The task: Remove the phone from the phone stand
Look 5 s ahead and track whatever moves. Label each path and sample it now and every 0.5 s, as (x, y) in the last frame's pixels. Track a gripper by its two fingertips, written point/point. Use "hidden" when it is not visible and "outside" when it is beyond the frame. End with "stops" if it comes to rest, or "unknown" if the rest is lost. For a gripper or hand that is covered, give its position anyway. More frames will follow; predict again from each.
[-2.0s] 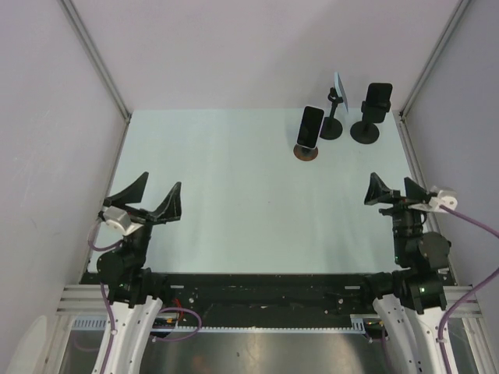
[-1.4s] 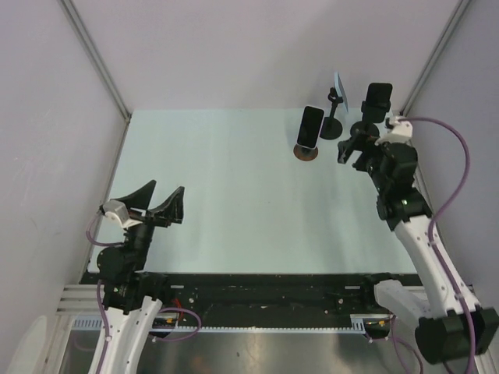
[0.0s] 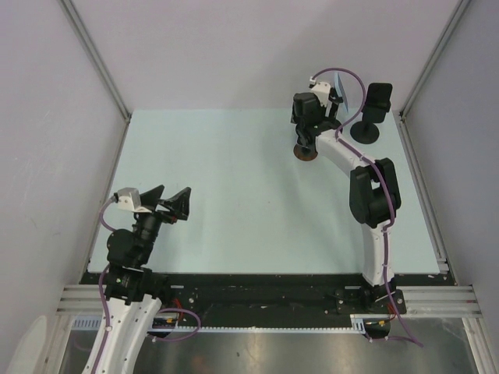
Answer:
phone with white case: (310, 127) (309, 130) (307, 133) (302, 137) (281, 165) (283, 173) (284, 178) (279, 176) (224, 162) (181, 164) (151, 175)
robot's left gripper: (163, 185)/(188, 186) (163, 185)/(188, 187) (167, 186)/(191, 187) (188, 187)/(210, 192) (231, 187)/(250, 196) (252, 183)/(269, 192) (267, 190)/(276, 195) (273, 193)/(275, 194) (221, 177)/(223, 177) (168, 172)/(169, 172) (147, 190)/(148, 189)
robot's right gripper: (305, 114)/(330, 119) (304, 115)/(328, 120) (305, 117)/(325, 121) (301, 123)/(322, 127) (276, 148)/(296, 152) (277, 163)/(294, 167) (278, 164)/(295, 168) (278, 165)/(295, 169) (293, 167)/(316, 171) (300, 179)/(324, 180) (296, 185)/(321, 184)

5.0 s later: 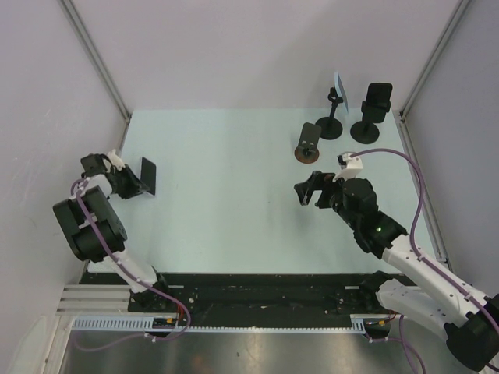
robot's left gripper: (146, 190)/(148, 189) (136, 200)/(146, 193) (126, 200)/(147, 190) (131, 196)/(156, 191) (126, 198)/(152, 194) (125, 199)/(150, 195) (127, 198)/(152, 193) (144, 169)/(169, 163) (167, 176)/(192, 177) (175, 178)/(200, 181) (177, 178)/(202, 182)
robot's right gripper: (296, 185)/(321, 184) (294, 187)/(318, 185) (293, 189)/(318, 187) (293, 189)/(317, 187) (293, 190)/(317, 188) (293, 191)/(317, 188) (293, 190)/(317, 188) (302, 178)/(328, 180) (305, 146)/(331, 150) (297, 125)/(321, 128) (304, 134)/(328, 137)

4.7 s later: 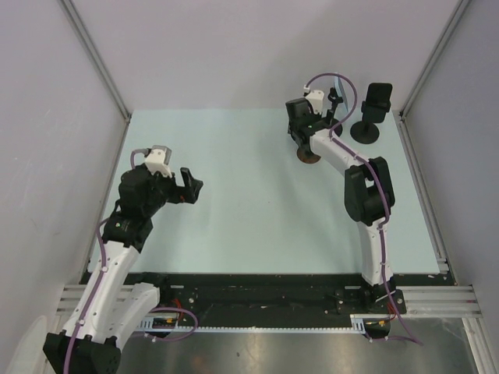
phone stand with round wooden base: (310, 144) (310, 145) (313, 148) (342, 162) (379, 176) (390, 182) (389, 187) stops
robot's left gripper: (176, 178)/(201, 182) (177, 178)/(202, 182) (177, 179)/(203, 183) (177, 179)/(203, 184) (177, 179)/(204, 186) (177, 180)/(204, 186) (177, 180)/(204, 187) (178, 181)/(205, 187) (180, 181)/(206, 188) (181, 182)/(208, 190) (182, 185)/(208, 192)
robot's right gripper: (302, 127)/(326, 131) (305, 136)/(329, 139) (307, 139)/(325, 140) (332, 152)/(352, 150) (376, 165)/(397, 165) (388, 170)/(408, 171) (383, 177)/(403, 178) (380, 174)/(406, 175) (389, 147)/(418, 151) (380, 107)/(407, 109) (364, 95)/(390, 95)

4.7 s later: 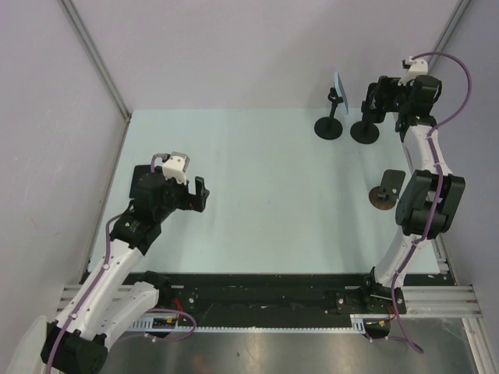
black clamp phone stand: (370, 122) (370, 122) (370, 122) (362, 142) (321, 173) (273, 195) (265, 198) stops
black phone: (377, 103) (377, 103) (377, 103) (370, 123) (328, 155) (277, 179) (266, 181) stops
robot's left gripper: (182, 184)/(208, 191) (182, 186)/(208, 193) (182, 187)/(208, 193) (182, 185)/(208, 193) (197, 186)/(221, 195) (216, 190)/(239, 199) (227, 194)/(249, 202) (235, 197)/(257, 206) (240, 188)/(263, 198) (245, 173)/(267, 186) (249, 171)/(269, 183)
robot's right gripper: (372, 95)/(398, 95) (365, 98)/(390, 98) (369, 93)/(390, 95) (365, 112)/(388, 114) (326, 143)/(350, 143) (261, 176)/(283, 167) (253, 176)/(276, 167) (253, 176)/(279, 165) (282, 173)/(307, 166) (287, 184)/(311, 177) (285, 188)/(308, 179)

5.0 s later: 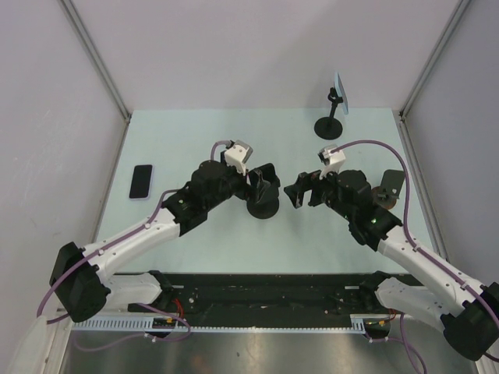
black clamp phone stand: (264, 197) (264, 197) (263, 198) (261, 199) (260, 199) (259, 201) (255, 209) (253, 214) stops
black phone: (265, 182) (266, 182) (268, 181) (269, 181) (268, 180) (268, 181) (265, 184) (264, 190) stops
robot's left gripper: (249, 171)/(269, 183) (250, 174)/(269, 185) (260, 183)/(275, 191) (260, 185)/(276, 195) (223, 178)/(243, 184) (215, 188)/(236, 193) (233, 194)/(252, 205) (243, 192)/(260, 203) (255, 197)/(260, 201) stops
robot's right gripper: (285, 188)/(308, 179) (283, 190)/(305, 180) (282, 190)/(304, 180) (271, 194)/(293, 180) (253, 199)/(276, 184) (257, 185)/(273, 178) (265, 188)/(267, 187) (264, 194)/(266, 192) (260, 194)/(268, 188) (254, 187)/(266, 180) (255, 183)/(265, 177)

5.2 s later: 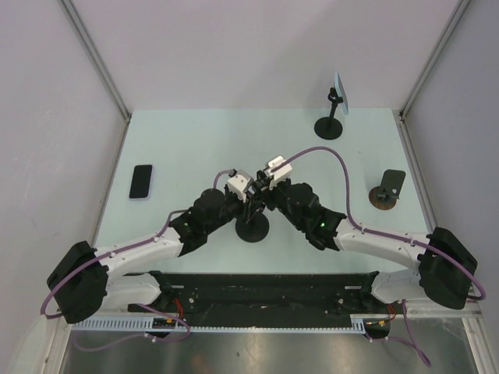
black clamp phone stand: (255, 214) (258, 218) (258, 219) (257, 220) (257, 222) (256, 223) (256, 222) (269, 205) (276, 207) (272, 213) (271, 214)
black phone: (265, 192) (267, 196) (267, 196) (266, 197) (267, 198) (268, 198) (267, 196) (285, 181) (286, 185) (281, 192) (281, 193)
robot's left gripper: (257, 198)/(262, 202) (256, 201)/(262, 204) (255, 204)/(261, 207) (252, 206)/(258, 209) (252, 207)/(258, 209) (253, 208)/(259, 210) (252, 208)/(259, 211) (250, 221)/(250, 221) (240, 210)/(260, 219) (267, 191)/(282, 204) (275, 198)/(278, 202)
robot's right gripper: (259, 181)/(260, 180) (260, 187)/(263, 186) (263, 187)/(266, 185) (263, 186)/(265, 185) (265, 186)/(267, 185) (267, 186)/(270, 186) (263, 185)/(265, 184) (288, 168)/(290, 168) (284, 174)/(286, 173) (276, 182)/(278, 180) (275, 184)/(277, 183)

